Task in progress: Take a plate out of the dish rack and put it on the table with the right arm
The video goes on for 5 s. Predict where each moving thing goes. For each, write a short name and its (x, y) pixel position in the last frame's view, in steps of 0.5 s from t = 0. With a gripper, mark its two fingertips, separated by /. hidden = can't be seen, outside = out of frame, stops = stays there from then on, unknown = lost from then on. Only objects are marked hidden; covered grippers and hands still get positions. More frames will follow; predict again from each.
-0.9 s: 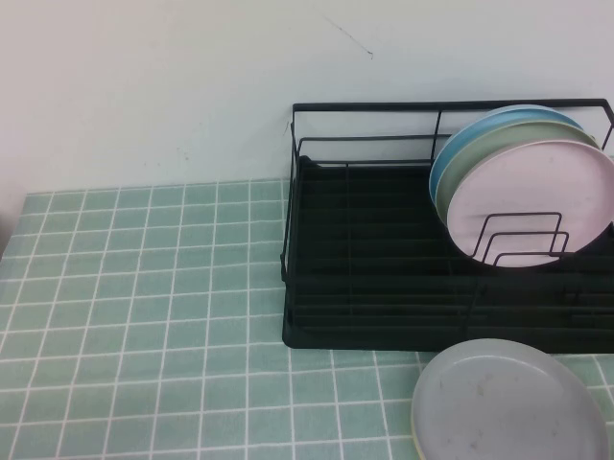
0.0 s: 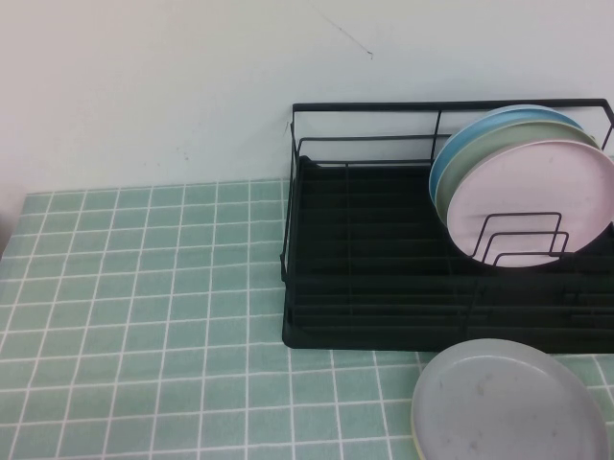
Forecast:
pink plate: (531, 203) (531, 203) (531, 203) (531, 203) (531, 203) (531, 203) (531, 204) (531, 204) (528, 203) (524, 202) (537, 176)
robot's right gripper: outside outside outside outside outside (597, 166)/outside (577, 167)/(592, 141) (568, 159)/(583, 133) (563, 159)/(576, 133) (563, 159)/(574, 141) (599, 98)/(605, 91)

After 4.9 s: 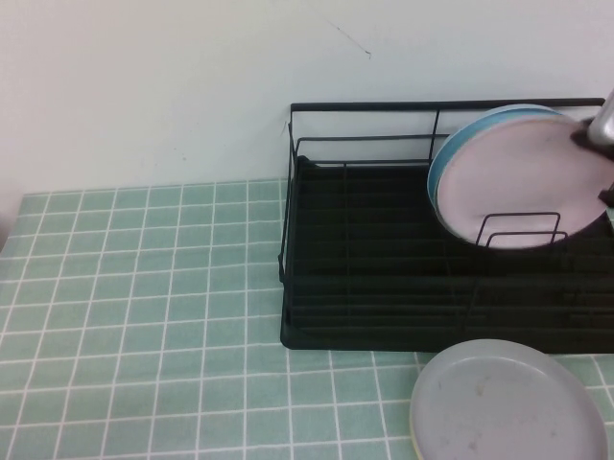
pink plate: (528, 182) (577, 150) (550, 267) (523, 383) (517, 409) (515, 412) (514, 415) stops
robot's right gripper: (580, 124)/(585, 117) outside outside (607, 405)/(612, 405) (595, 398)/(601, 398) (593, 412)/outside outside outside outside outside outside

